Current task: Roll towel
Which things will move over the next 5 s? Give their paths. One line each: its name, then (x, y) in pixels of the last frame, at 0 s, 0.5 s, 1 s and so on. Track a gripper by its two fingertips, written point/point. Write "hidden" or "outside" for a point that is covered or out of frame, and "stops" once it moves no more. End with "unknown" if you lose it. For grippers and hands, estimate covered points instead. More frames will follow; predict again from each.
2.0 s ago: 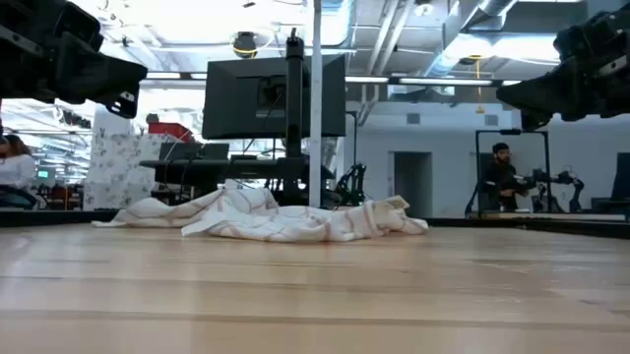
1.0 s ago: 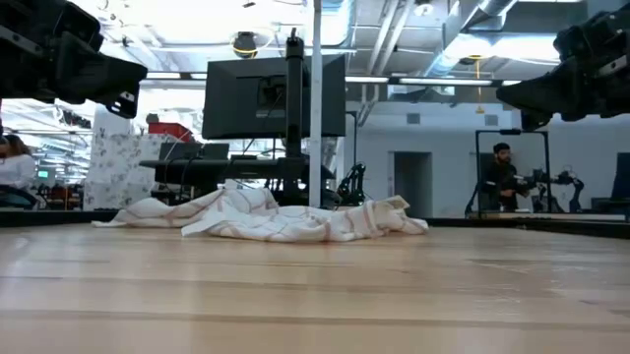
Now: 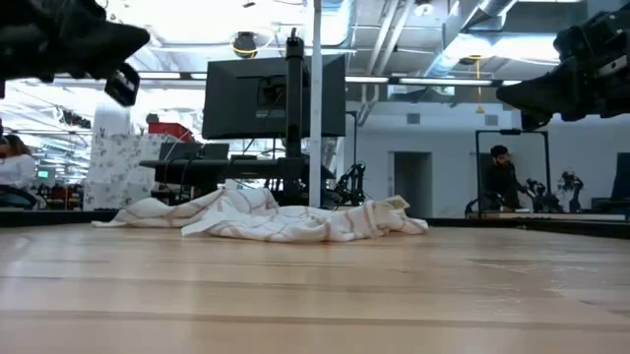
white towel with red checks: (271, 216) (271, 216) (271, 216) (271, 216) (271, 216) (260, 209) (247, 182) (238, 173) (233, 169) (217, 159) (207, 175)
robot's left gripper: (150, 36)/(150, 36) (229, 57)/(229, 57) (219, 118)/(228, 114) (182, 172)/(192, 171) (196, 205)/(202, 207) (199, 196)/(199, 196) (199, 100)/(199, 100) (186, 88)/(186, 88) (180, 81)/(180, 81) (177, 73)/(177, 73) (178, 112)/(178, 112)
robot's right gripper: (496, 97)/(496, 97) (496, 97)/(496, 97) (496, 97)/(496, 97) (496, 97)/(496, 97) (496, 97)/(496, 97) (496, 97)/(496, 97) (496, 97)/(496, 97) (489, 100)/(489, 100) (502, 32)/(502, 32) (452, 70)/(452, 70) (372, 179)/(372, 179)

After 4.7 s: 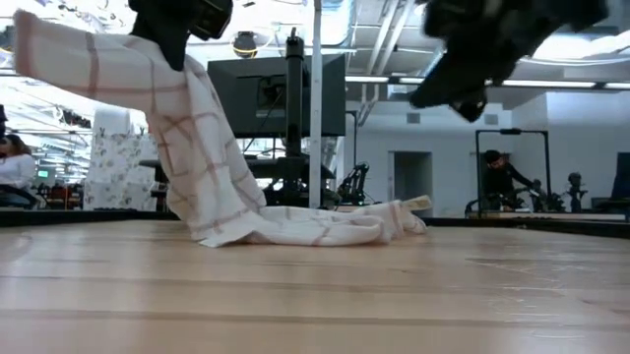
white towel with red checks: (208, 153) (207, 189) (207, 218) (210, 218) (219, 219) (246, 219) (254, 220) (293, 223) (333, 226) (330, 226) (300, 230)
robot's left gripper: (180, 73)/(180, 73) (161, 141)/(161, 141) (198, 72)/(202, 63) (205, 181)/(210, 181) (116, 235)/(122, 236) (212, 167)/(221, 164) (212, 229)/(220, 229) (112, 223)/(117, 225) (186, 163)/(196, 160) (237, 218)/(244, 217) (168, 227)/(174, 227)
robot's right gripper: (412, 106)/(412, 106) (361, 194)/(361, 194) (359, 191)/(359, 191) (369, 232)/(369, 232) (401, 228)/(401, 228) (389, 209)/(389, 209) (362, 229)/(362, 229) (406, 242)/(406, 242) (405, 231)/(405, 231) (391, 228)/(391, 228) (422, 248)/(422, 248)

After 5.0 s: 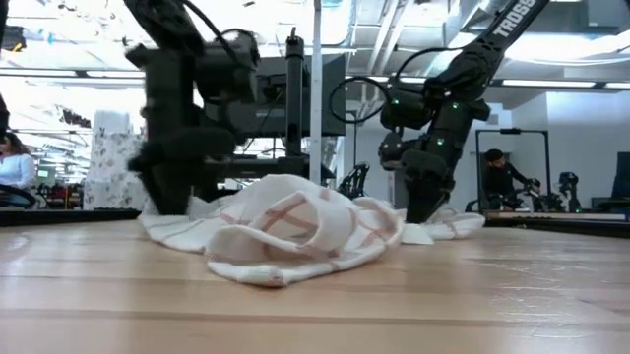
white towel with red checks: (300, 230) (323, 235) (323, 235) (323, 235) (347, 238) (321, 229) (248, 227) (256, 238) (281, 244) (305, 250) (309, 258)
robot's left gripper: (168, 227)/(174, 227) (88, 224)/(95, 224) (259, 165)/(268, 159) (235, 222)/(247, 219) (242, 212)/(243, 212) (187, 149)/(187, 149) outside (178, 102)/(182, 89) (255, 216)/(259, 215) (237, 237)/(242, 238) (255, 158)/(261, 155)
robot's right gripper: (422, 248)/(422, 248) (430, 248)/(430, 248) (419, 243)/(419, 243) (415, 243)/(415, 243) (414, 243)/(414, 243) (418, 242)/(418, 242) (421, 243)/(421, 243) (396, 175)/(398, 179) (405, 215)/(413, 221) (588, 275)/(591, 276) (610, 131)/(606, 145)

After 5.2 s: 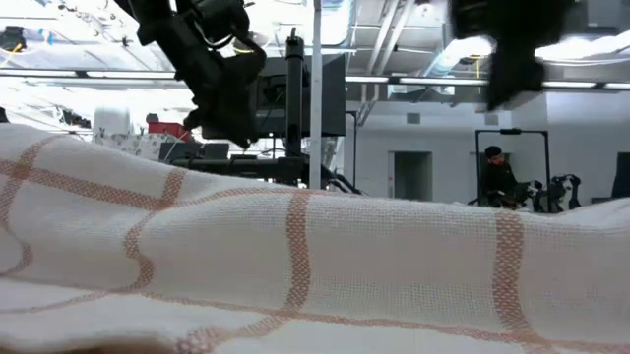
robot's left gripper: (248, 148)/(255, 143) (262, 188)/(271, 180) (286, 227)/(299, 215) (329, 172)/(330, 171) (389, 178)/(389, 177) (367, 160)/(373, 145) (318, 170)/(324, 161) (329, 224)/(333, 210) (370, 213)/(373, 196) (372, 180)/(372, 179) (317, 108)/(317, 108)
robot's right gripper: (484, 101)/(486, 112) (405, 159)/(410, 163) (402, 204)/(408, 206) (414, 206)/(419, 208) (444, 130)/(448, 134) (449, 130)/(453, 134) (444, 141)/(449, 145) (449, 157)/(456, 161) (450, 158)/(457, 161) (450, 155)/(455, 159) (443, 220)/(450, 222)

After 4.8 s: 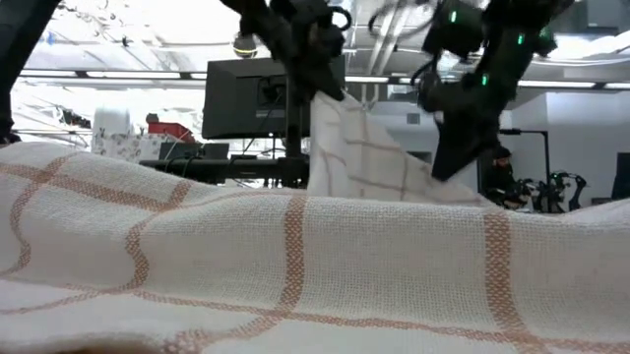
white towel with red checks: (313, 258) (311, 261) (310, 266) (310, 266) (312, 272) (315, 279) stops
robot's left gripper: (342, 101)/(342, 101) (285, 135)/(285, 135) (264, 163)/(266, 163) (285, 174)/(289, 166) (239, 239)/(245, 231) (235, 220)/(242, 213) (245, 196)/(252, 186) (248, 202)/(255, 191) (191, 248)/(198, 241) (191, 251)/(196, 245) (214, 147)/(217, 129)
robot's right gripper: (434, 177)/(439, 180) (466, 251)/(473, 250) (474, 242)/(481, 243) (432, 178)/(439, 182) (429, 229)/(437, 232) (448, 209)/(456, 211) (492, 170)/(495, 178) outside outside outside outside

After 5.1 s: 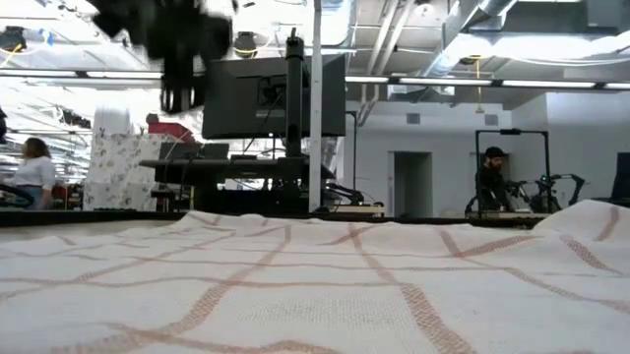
robot's left gripper: (224, 89)/(224, 65) outside outside (58, 65)/outside outside outside outside outside outside outside outside
robot's right gripper: outside outside/(604, 18) outside outside outside outside outside stops

